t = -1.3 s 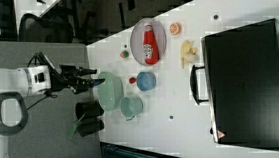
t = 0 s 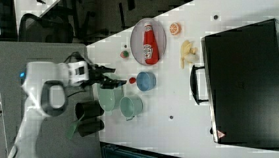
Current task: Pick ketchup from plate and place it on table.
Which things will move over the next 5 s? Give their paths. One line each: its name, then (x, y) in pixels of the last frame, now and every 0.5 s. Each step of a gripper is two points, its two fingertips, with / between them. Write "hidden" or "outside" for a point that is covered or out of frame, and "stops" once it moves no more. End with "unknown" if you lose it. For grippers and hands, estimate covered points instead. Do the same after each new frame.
red ketchup bottle: (150, 45) (150, 45) (150, 44) (149, 44) (149, 43) (148, 41) (133, 41) (121, 44) (134, 64) (148, 85) (163, 91)
black two-finger gripper: (116, 70)/(126, 82) (133, 66)/(145, 74) (139, 59)/(150, 65) (145, 51)/(155, 56) (148, 46)/(157, 49) (148, 44)/(155, 46) (134, 45)/(141, 47) (121, 48)/(129, 50) (134, 69)/(142, 72) (147, 91)/(155, 93) (159, 97)/(167, 100)

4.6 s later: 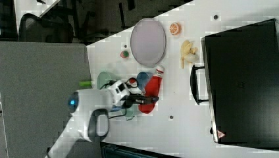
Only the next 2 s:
red ketchup bottle: (151, 91) (167, 91) (172, 92) stops
black two-finger gripper: (150, 97)/(159, 99) (163, 98)/(171, 100) (146, 96)/(155, 103) (118, 95)/(129, 107) (94, 93)/(106, 110)

